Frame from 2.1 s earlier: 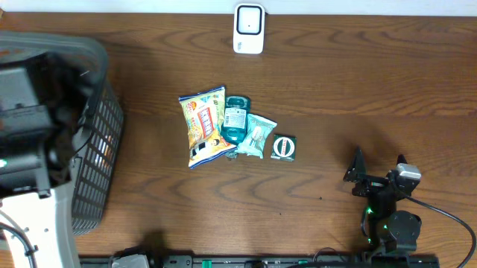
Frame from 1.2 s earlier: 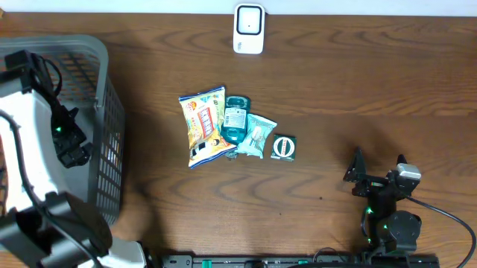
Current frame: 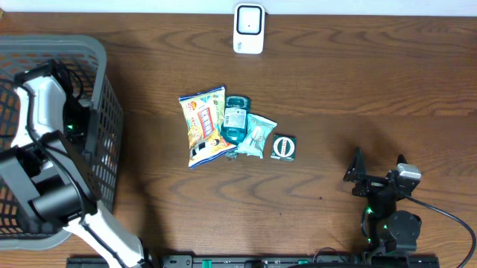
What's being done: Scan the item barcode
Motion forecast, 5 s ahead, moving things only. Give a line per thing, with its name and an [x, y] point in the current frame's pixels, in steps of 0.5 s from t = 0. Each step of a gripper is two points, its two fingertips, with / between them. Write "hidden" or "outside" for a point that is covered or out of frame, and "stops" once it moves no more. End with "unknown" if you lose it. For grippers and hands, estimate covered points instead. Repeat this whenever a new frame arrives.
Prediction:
small orange packet: hidden hidden [109, 150] [168, 119] [227, 88] hidden hidden [287, 121] stops
left gripper: [88, 139]/[75, 151] [88, 143]/[76, 154] [101, 141]/[91, 149] [166, 117]/[159, 114] [231, 94]/[226, 79] [292, 118]/[275, 105] [305, 125]/[281, 113] [269, 98]/[224, 90] [199, 50]/[121, 53] [130, 3]/[18, 16] [27, 110]/[16, 115]

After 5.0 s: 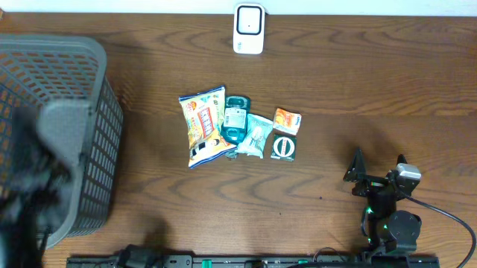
left gripper: [27, 110]/[16, 115] outside outside outside outside [115, 163]/[72, 171] [136, 161]/[98, 176] [147, 165]/[111, 182] [150, 173]/[116, 191] [153, 182]/[122, 201] [156, 192]/[127, 212]
right gripper: [359, 147]/[401, 154] [359, 147]/[401, 154] [359, 147]/[401, 154] [352, 148]/[390, 154] [346, 149]/[379, 153] [328, 157]/[354, 155] [318, 166]/[318, 147] [287, 164]/[284, 141] [278, 163]/[285, 143] [277, 161]/[295, 147] [276, 159]/[304, 150]

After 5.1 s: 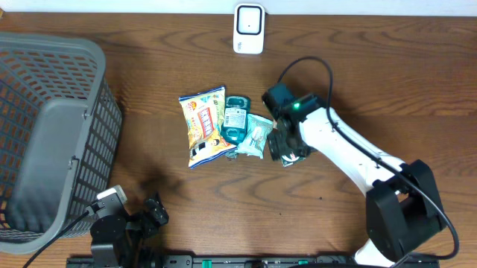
dark green square box with white circle: [290, 153] [290, 153] [290, 153] [290, 154] [289, 154] [288, 155] [287, 157] [281, 162] [270, 166] [270, 174] [268, 169]
right gripper: [276, 159]/[306, 151] [271, 151]/[305, 144] [272, 155]/[304, 146] [274, 159]/[303, 149] [274, 156]/[302, 148] [275, 154]/[301, 146] [275, 158]/[300, 150] [269, 161]/[291, 153] [258, 164]/[278, 155] [257, 172]/[278, 163] [256, 168]/[276, 160]

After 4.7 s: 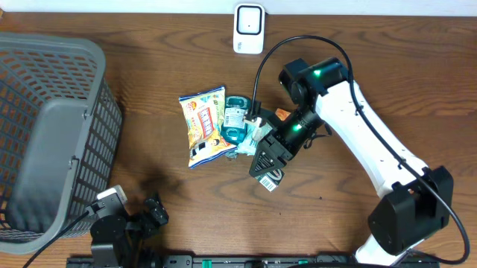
dark green square box with white circle: [270, 177] [267, 164] hidden hidden hidden hidden hidden hidden [441, 106] [449, 121] [449, 121]
right gripper: [257, 176]/[277, 167] [255, 163]/[275, 156] [250, 117]/[269, 112] [245, 67]/[264, 62] [240, 16]/[259, 12] [243, 14]/[262, 9] [281, 13]/[300, 9] [376, 48]/[397, 45] [428, 96]/[453, 99] [427, 77]/[447, 66] [351, 80]/[358, 58]

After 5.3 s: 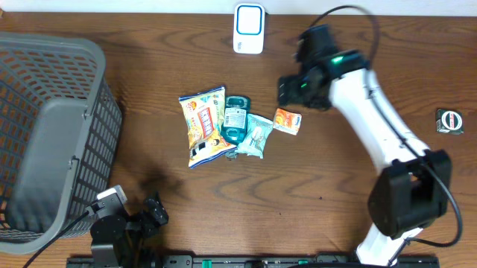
small orange packet: [287, 121] [287, 121] [287, 123] hidden hidden hidden [298, 128] [282, 122] [281, 122] [280, 121] [287, 135]
light teal wipes packet: [256, 136] [256, 136] [256, 136] [256, 136] [256, 136] [256, 136] [255, 136] [255, 138] [255, 139] [255, 139] [255, 149]
right gripper: [281, 103]/[282, 80] [267, 123]/[297, 123] [268, 130]/[297, 125] [276, 135]/[303, 132] [289, 140]/[315, 144] [300, 140]/[315, 136] [300, 134]/[303, 117] [285, 122]/[283, 102] [283, 119]/[287, 100] [283, 122]/[287, 108] [293, 135]/[294, 125]

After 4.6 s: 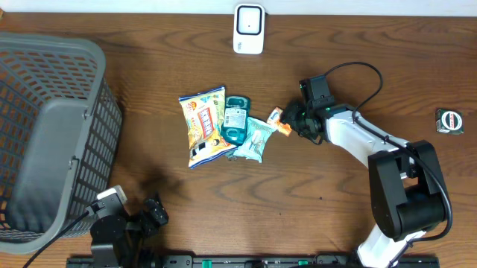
small orange packet: [280, 121] [288, 139] [294, 160] [296, 185] [288, 184] [270, 147] [252, 109] [247, 57] [236, 25] [246, 19] hidden
light teal wipes packet: [255, 139] [255, 151] [255, 159] stops
right gripper: [283, 122]/[286, 110] [295, 138]/[296, 129] [303, 159]/[303, 153] [303, 186]/[302, 181] [295, 184]/[294, 180] [277, 147]/[275, 141] [259, 109]/[256, 103] [253, 61]/[251, 54] [241, 28]/[241, 21] [250, 22]/[250, 14] [309, 13]/[312, 6]

